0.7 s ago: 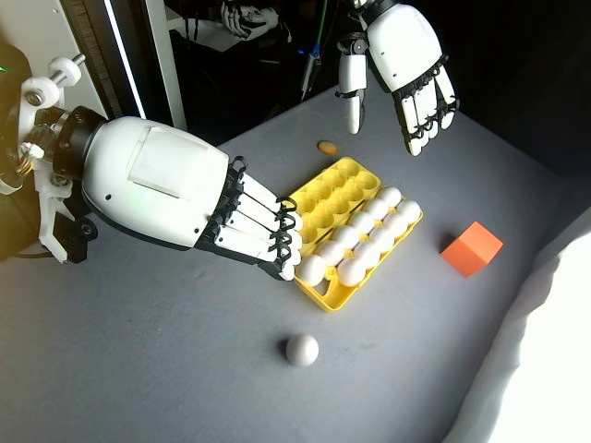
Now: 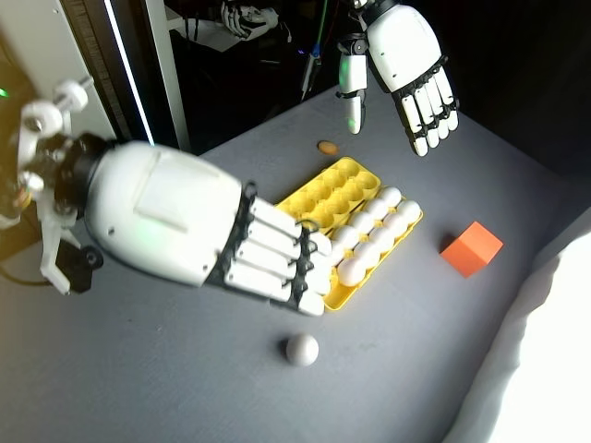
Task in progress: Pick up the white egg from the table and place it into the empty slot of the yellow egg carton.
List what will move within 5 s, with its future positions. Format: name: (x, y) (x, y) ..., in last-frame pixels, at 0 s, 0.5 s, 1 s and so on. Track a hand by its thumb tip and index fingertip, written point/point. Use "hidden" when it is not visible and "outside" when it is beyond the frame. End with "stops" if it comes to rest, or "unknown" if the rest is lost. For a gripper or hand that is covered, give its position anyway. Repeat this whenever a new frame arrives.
left robot hand: (268, 249)/(330, 246) (300, 281)/(362, 288) (325, 310)/(387, 326) (320, 325)/(382, 346) (307, 335)/(368, 357) (294, 337)/(349, 353) (288, 340)/(326, 353) (287, 340)/(318, 346) (300, 320)/(331, 323) (313, 296)/(345, 297) (322, 278)/(354, 276)

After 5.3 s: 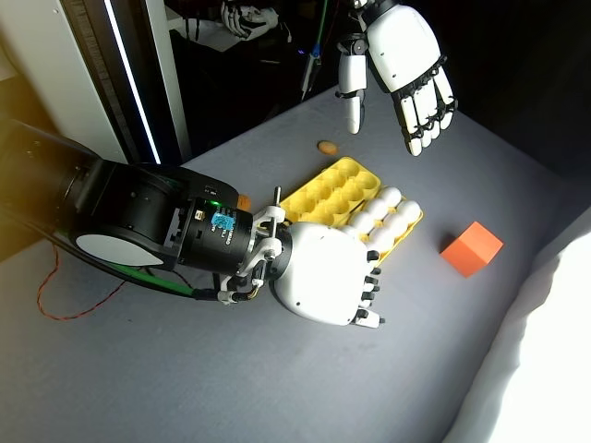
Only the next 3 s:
left robot hand: (325, 272)/(357, 268) (324, 273)/(356, 268) (322, 274)/(356, 268) (320, 273)/(364, 265) (314, 274)/(364, 266) (288, 281)/(334, 276) (263, 289)/(303, 286)

